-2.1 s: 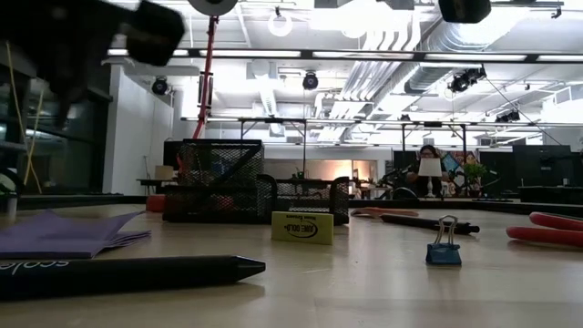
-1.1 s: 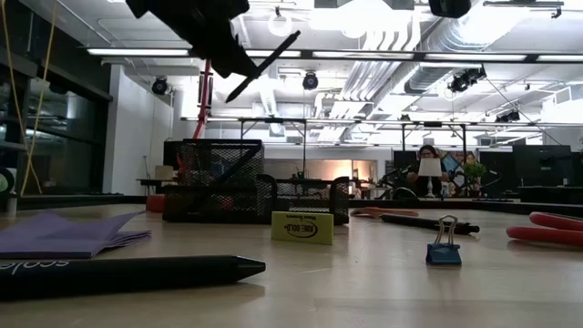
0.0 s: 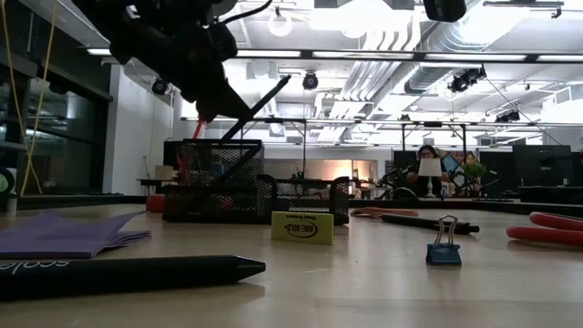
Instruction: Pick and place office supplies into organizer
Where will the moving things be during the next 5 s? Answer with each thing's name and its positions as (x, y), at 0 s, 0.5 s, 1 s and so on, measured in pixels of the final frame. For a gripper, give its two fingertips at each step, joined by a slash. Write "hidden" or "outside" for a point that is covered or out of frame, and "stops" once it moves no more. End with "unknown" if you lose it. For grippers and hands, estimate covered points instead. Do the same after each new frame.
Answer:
black click pen: (255, 109) (252, 113) (229, 168) stops
robot's left gripper: (250, 106)/(250, 105) (248, 110)/(247, 108) (248, 105)/(245, 99) (185, 29)/(180, 23) outside outside outside (78, 159)/(37, 128) (68, 195)/(5, 174) (93, 213)/(38, 217) (81, 213)/(22, 218)

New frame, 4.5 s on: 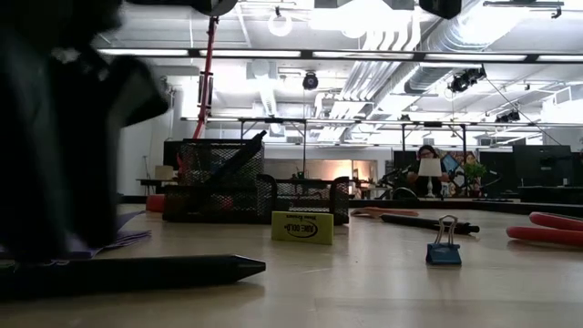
black pen with white logo: (117, 276) (110, 272) (89, 257) (89, 258) (100, 262) (91, 232) (97, 186) (80, 169) (97, 129) (123, 91) (163, 69)
robot's left gripper: (93, 213)/(38, 217) (81, 213)/(22, 218) (51, 222)/outside (33, 226)/outside outside outside outside outside (82, 69)/(82, 69) (102, 76)/(102, 76) (154, 43)/(153, 43)

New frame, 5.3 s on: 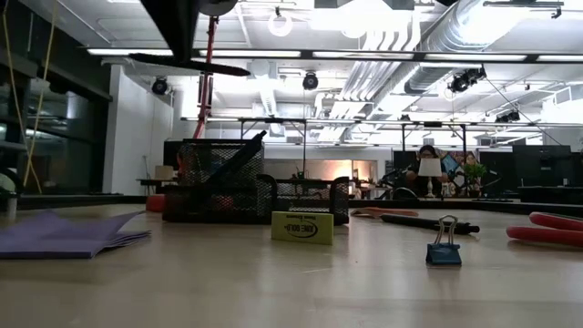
black pen with white logo: (189, 65) (210, 83) (218, 84) (223, 82) (225, 80) (213, 92) (197, 112) (200, 129) (204, 146) (210, 174) (212, 187)
robot's left gripper: (183, 49)/(183, 49) (204, 68)/(204, 68) (213, 69)/(213, 69) (216, 68)/(216, 68) (220, 65)/(220, 65) (208, 75)/(208, 75) (186, 97)/(186, 97) (185, 96)/(184, 96) (189, 98)/(183, 99) (194, 97)/(185, 100) (197, 79)/(192, 80)

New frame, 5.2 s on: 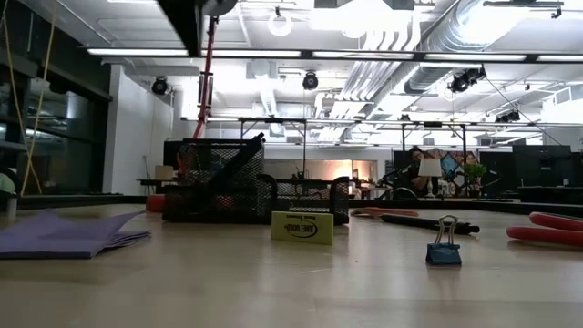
black click pen: (430, 224) (430, 224) (430, 224) (430, 224) (430, 224) (430, 224) (430, 224) (432, 224) (443, 223) stops
robot's left gripper: (193, 39)/(193, 38) outside outside outside outside outside outside outside stops
robot's right gripper: outside (419, 14)/(426, 30) (421, 115)/(432, 122) (408, 173)/(432, 180) (408, 203)/(434, 208) (410, 211)/(432, 214) (403, 210)/(425, 214) (412, 221)/(432, 220) (422, 221)/(441, 219) (426, 221)/(437, 221) (424, 227)/(436, 226)

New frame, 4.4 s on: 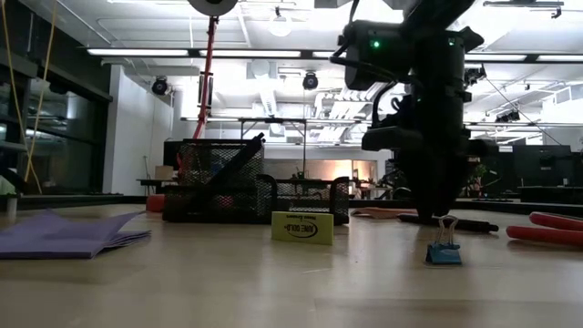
black click pen: (447, 223) (447, 223) (447, 223) (451, 219) (428, 184) hidden hidden hidden hidden hidden hidden
robot's right gripper: (426, 222)/(438, 220) (424, 224)/(436, 223) (424, 226)/(436, 225) (429, 225)/(431, 225) (424, 197)/(426, 197) (355, 52)/(357, 53) outside outside outside outside outside

